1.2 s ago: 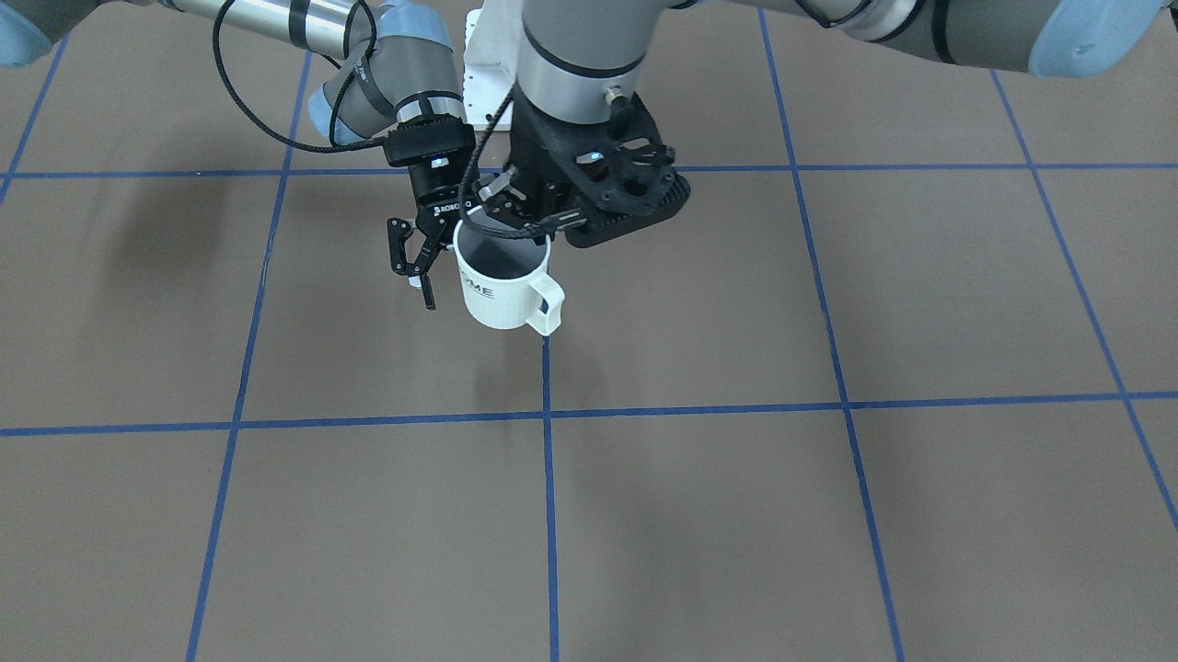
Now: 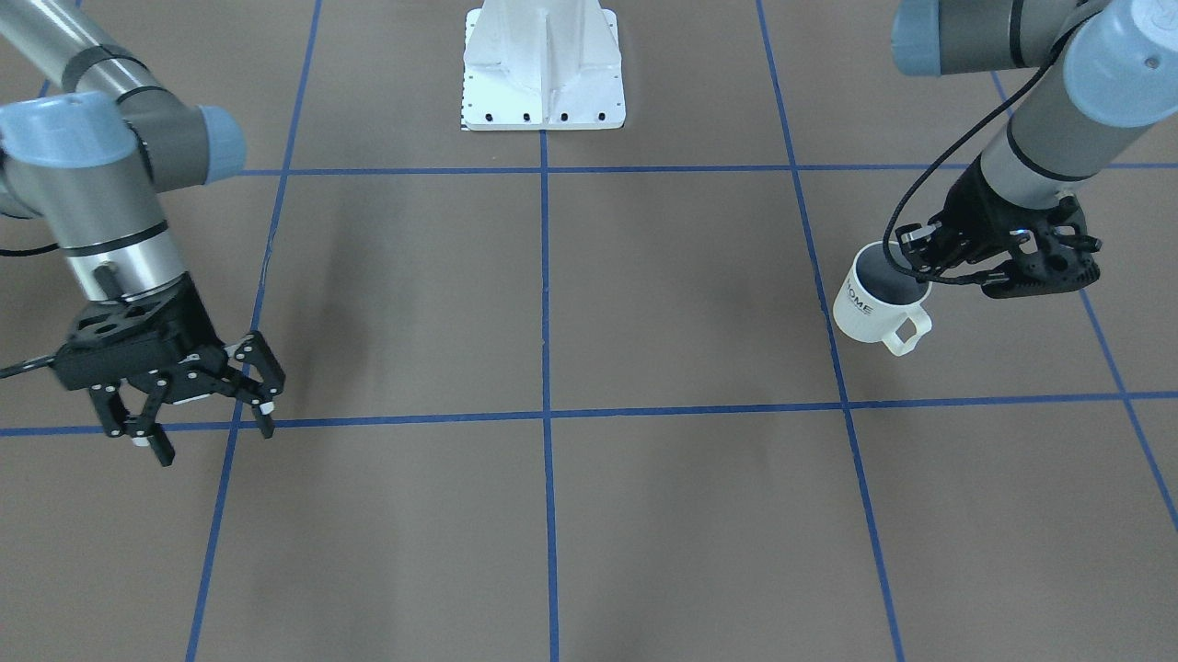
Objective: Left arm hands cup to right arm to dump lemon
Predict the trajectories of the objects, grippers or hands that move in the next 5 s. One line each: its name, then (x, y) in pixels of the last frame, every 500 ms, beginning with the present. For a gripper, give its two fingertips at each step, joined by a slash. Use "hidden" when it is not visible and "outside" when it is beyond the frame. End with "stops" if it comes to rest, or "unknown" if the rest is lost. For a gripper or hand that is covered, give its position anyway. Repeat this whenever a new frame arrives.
white mug: (882, 296) (913, 288) (944, 280) (961, 274) stops
robot's left gripper: (925, 276)/(922, 276) (971, 277)/(968, 277) (994, 274)/(991, 274) (1005, 256)/(1003, 256) (1015, 254)/(996, 254) (1086, 248)/(1025, 244) outside/(1126, 237) outside outside outside outside
robot's right gripper: (271, 433)/(181, 458) (73, 396)/outside (4, 326)/outside (4, 319)/outside (5, 315)/outside outside outside outside outside outside outside

